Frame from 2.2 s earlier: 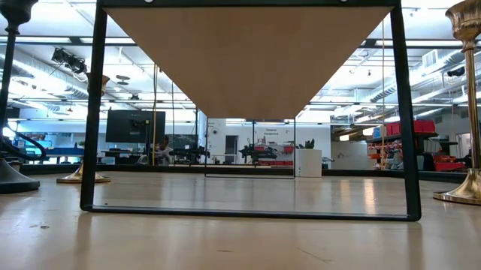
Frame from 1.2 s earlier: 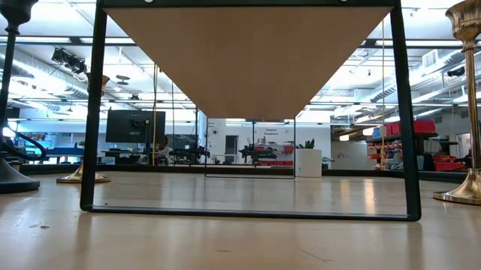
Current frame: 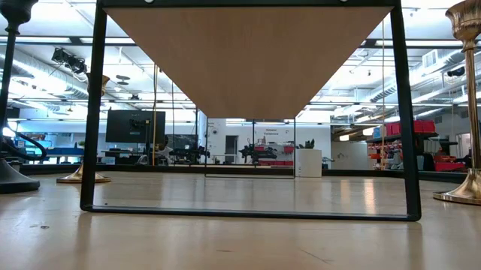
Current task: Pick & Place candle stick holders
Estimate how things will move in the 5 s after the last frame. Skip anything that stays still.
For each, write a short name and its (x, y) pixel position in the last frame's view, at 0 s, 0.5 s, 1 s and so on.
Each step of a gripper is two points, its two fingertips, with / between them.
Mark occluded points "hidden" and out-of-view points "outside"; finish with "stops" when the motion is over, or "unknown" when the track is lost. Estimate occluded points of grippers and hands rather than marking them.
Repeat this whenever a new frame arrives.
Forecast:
robot's left gripper: (159, 6)/(163, 1) (123, 31)/(128, 30) (105, 61)/(109, 57) (98, 62)/(99, 58) (90, 49)/(89, 45) (83, 82)/(81, 79) (77, 99)/(73, 95) (79, 112)/(76, 108) (87, 108)/(85, 104) (94, 115)/(94, 112) (103, 114)/(103, 111)
robot's right gripper: (333, 14)/(330, 27) (332, 14)/(330, 27) (332, 14)/(330, 27) (332, 14)/(330, 27) (326, 9)/(324, 23) (327, 10)/(324, 23) (326, 9)/(324, 23) (320, 4)/(318, 18) stops

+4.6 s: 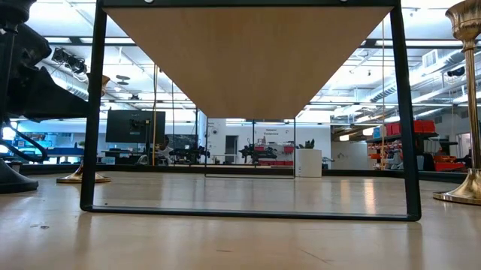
gold candlestick holder: (89, 129) (90, 129) (91, 129) (93, 100) (95, 51) (98, 3) hidden hidden hidden hidden hidden
robot's left gripper: (97, 112)/(96, 109) (103, 116)/(103, 114) (104, 116)/(104, 115) (106, 104)/(106, 104) (110, 29)/(110, 28) outside outside outside outside outside outside

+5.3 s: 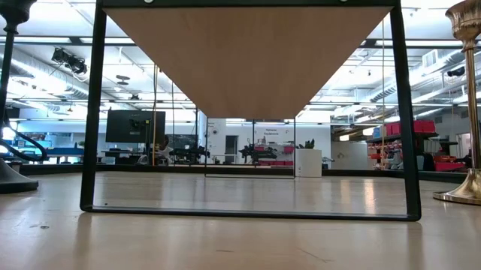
robot's right gripper: outside/(313, 14) (310, 4)/(308, 19) (392, 23)/(388, 40) outside outside outside outside/(476, 54) outside outside (458, 48)/(441, 66) (450, 53)/(436, 69)

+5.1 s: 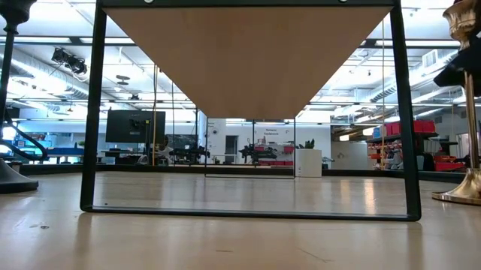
gold candlestick holder: (470, 102) (473, 101) (454, 9) hidden hidden hidden hidden hidden hidden hidden hidden
robot's right gripper: (449, 54)/(437, 67) (448, 57)/(447, 59) outside outside outside outside outside outside outside outside outside

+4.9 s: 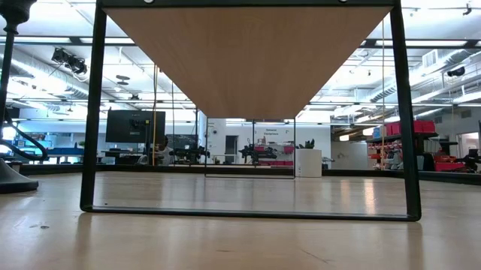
robot's left gripper: outside outside outside outside outside outside (38, 8)/outside (36, 5)/outside outside (33, 10)/outside (37, 42)/(19, 21)
robot's right gripper: outside outside outside outside outside stops

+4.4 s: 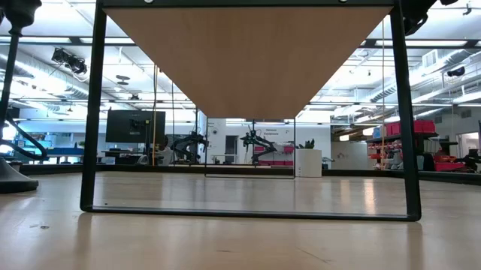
black candlestick holder: (6, 94) (5, 94) (4, 94) (3, 94) (41, 84) hidden hidden hidden hidden hidden hidden
robot's left gripper: (35, 7)/outside (36, 34)/(17, 12) (35, 78)/(17, 60) (31, 80)/(18, 68) (43, 65)/(43, 64) (105, 24)/(105, 24) (138, 16)/(138, 16) (188, 25)/(188, 25) (206, 42)/(206, 42) (213, 52)/(213, 52) (216, 52)/(216, 52)
robot's right gripper: outside/(367, 1) outside/(367, 0) outside/(367, 0) outside/(367, 0) outside/(367, 0) outside/(363, 12) outside/(354, 4) outside/(331, 3) outside stops

